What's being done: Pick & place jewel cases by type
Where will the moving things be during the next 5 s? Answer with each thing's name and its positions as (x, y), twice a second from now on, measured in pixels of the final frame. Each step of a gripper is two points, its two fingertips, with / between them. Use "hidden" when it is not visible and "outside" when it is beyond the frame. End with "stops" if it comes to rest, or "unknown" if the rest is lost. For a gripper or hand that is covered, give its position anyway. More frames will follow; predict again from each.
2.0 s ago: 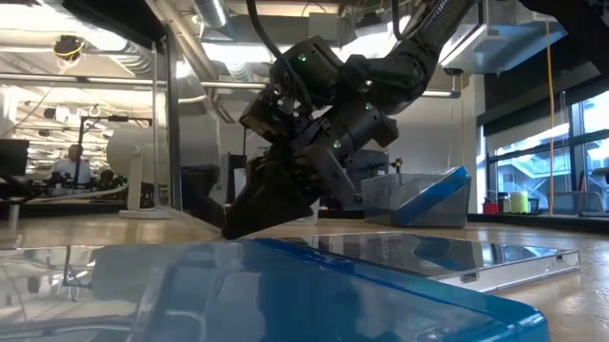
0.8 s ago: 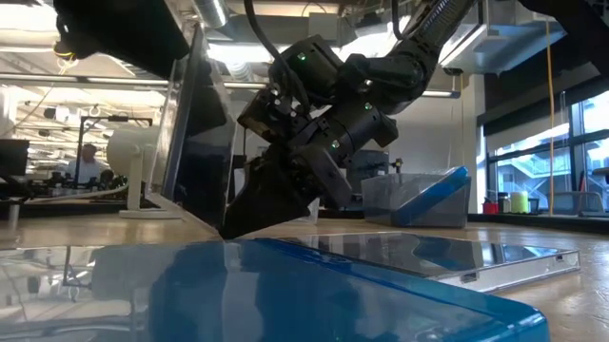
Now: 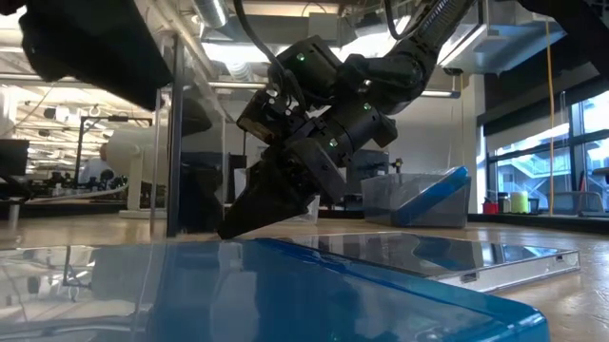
robot's left gripper: (167, 111)/(174, 94) (161, 129)/(166, 115) (165, 128)/(169, 115) (167, 127)/(170, 115) (167, 127)/(170, 115) (166, 126)/(169, 114) (164, 127)/(167, 115) (160, 130)/(161, 118) stops
robot's right gripper: (225, 255)/(220, 250) (225, 257)/(222, 249) (226, 257)/(223, 248) (235, 252)/(232, 243) (240, 256)/(237, 247) (271, 251)/(264, 243) (314, 184)/(296, 177) (274, 127)/(257, 111) (276, 95)/(255, 81) (265, 64)/(241, 48) (290, 117)/(262, 107)

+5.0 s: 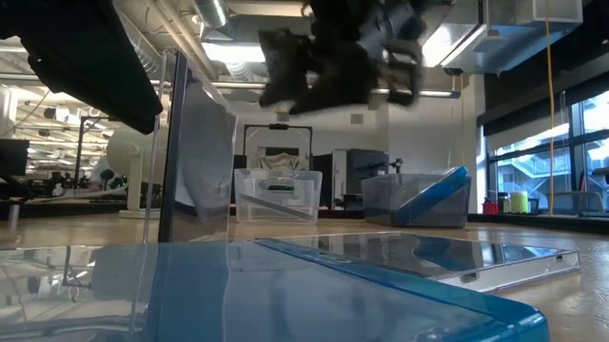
robot's left gripper: (160, 130)/(161, 118) (160, 129)/(162, 117) (136, 141)/(134, 122) (133, 138)/(137, 103) (95, 149)/(121, 86) outside (101, 178)/(166, 152) (134, 188)/(205, 178) (136, 185)/(204, 181) (143, 182)/(209, 180) (157, 174)/(197, 173)
robot's right gripper: (290, 117)/(262, 107) (272, 150)/(257, 139) (275, 153)/(259, 143) (289, 182)/(273, 172) (289, 185)/(277, 178) (297, 189)/(281, 182) (300, 185)/(281, 178) (296, 181)/(278, 175) stops

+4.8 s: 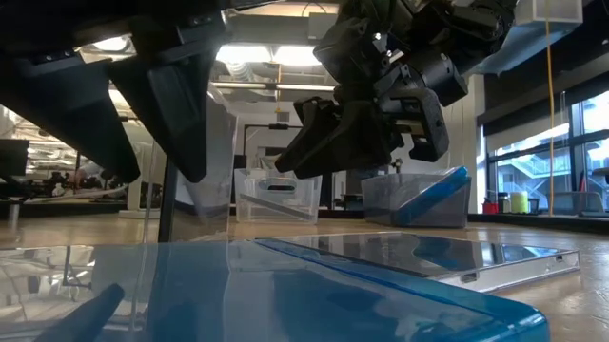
clear jewel case with black tray: (196, 159) (200, 158) (213, 157) (210, 132) (247, 67) (273, 41) (265, 48) (255, 60) (267, 111) (272, 147) (273, 165)
robot's left gripper: (143, 178)/(197, 177) (172, 171)/(197, 170) (180, 170)/(187, 170) (172, 153)/(177, 154) (219, 94)/(223, 93) (280, 11)/(283, 9) (258, 53)/(261, 53) (252, 77)/(254, 76) (282, 113)/(283, 112) (277, 152)/(279, 149) (276, 167)/(279, 164)
robot's right gripper: (293, 178)/(276, 171) (294, 179)/(276, 172) (293, 180)/(276, 173) (339, 211)/(320, 202) (365, 218)/(353, 205) (374, 210)/(364, 197) stops

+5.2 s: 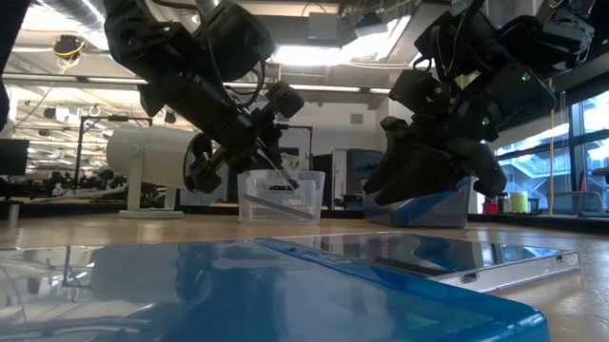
clear jewel case with black tray: (275, 165) (275, 165) (279, 180) (283, 194) (284, 199) stops
robot's left gripper: (275, 168)/(279, 164) (276, 168)/(280, 165) (274, 170)/(284, 160) (282, 166)/(294, 155) (282, 155)/(294, 146) (287, 162)/(299, 153) (278, 137)/(291, 128) (272, 91)/(284, 70) (291, 174)/(303, 163) (336, 145)/(347, 133) (341, 150)/(348, 138)
robot's right gripper: (373, 207)/(362, 195) (373, 207)/(362, 195) (373, 207)/(362, 195) (373, 207)/(362, 196) (374, 208)/(363, 197) (374, 208)/(363, 197) (374, 208)/(363, 197) (374, 208)/(363, 197) (367, 197)/(357, 190) (364, 181)/(351, 175) (450, 208)/(426, 201)

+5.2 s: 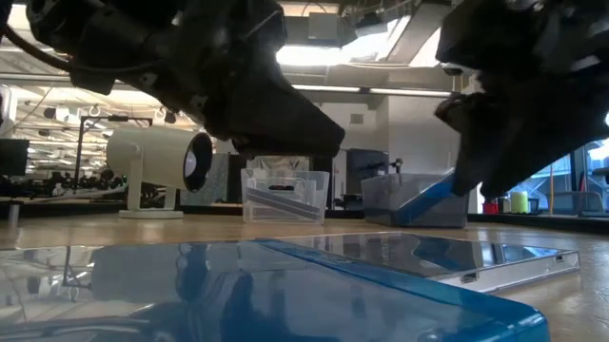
clear jewel case with black tray: (424, 256) (424, 256) (411, 254) (389, 252) (385, 251) (379, 249) (372, 247) (363, 247) stops
translucent blue plastic case: (247, 299) (247, 299) (241, 298) (231, 297) (229, 297) (228, 297) (226, 297) (226, 297) (224, 297) (218, 297) (217, 297)
robot's left gripper: (338, 152)/(341, 143) (280, 217)/(272, 219) (267, 231)/(257, 235) (264, 231)/(257, 240) (266, 230)/(261, 239) (274, 222)/(274, 231) (270, 219)/(268, 227) (245, 207)/(236, 214) (232, 236)/(225, 241) (255, 238)/(244, 246) (252, 238)/(240, 246)
robot's right gripper: (479, 204)/(452, 200) (537, 195)/(498, 195) (521, 263)/(483, 249) (419, 239)/(411, 227) (401, 237)/(396, 225) (401, 236)/(395, 224) (484, 231)/(462, 224) (505, 254)/(485, 243) (495, 280)/(477, 265) (478, 281)/(463, 265) (474, 284)/(459, 269)

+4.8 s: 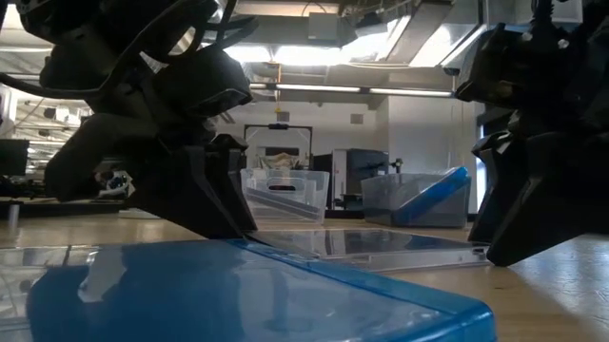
clear jewel case with black tray: (362, 249) (359, 249) (358, 249) (358, 244) (357, 230) (356, 217) (347, 163) (338, 167) (325, 181) (320, 181) (318, 181)
robot's left gripper: (252, 238)/(240, 246) (244, 246)/(234, 250) (245, 245)/(235, 250) (251, 231)/(236, 235) (255, 197)/(239, 200) (260, 169)/(236, 183) (295, 109)/(276, 126) (295, 115)/(282, 133) (295, 114)/(282, 134) (294, 112)/(275, 137) (290, 118)/(279, 132)
robot's right gripper: (478, 285)/(461, 269) (472, 284)/(454, 268) (463, 283)/(447, 268) (460, 282)/(444, 267) (456, 281)/(441, 265) (450, 279)/(434, 262) (432, 270)/(418, 253) (431, 271)/(416, 254) (430, 271)/(415, 254) (422, 268)/(408, 251) (405, 260)/(394, 245)

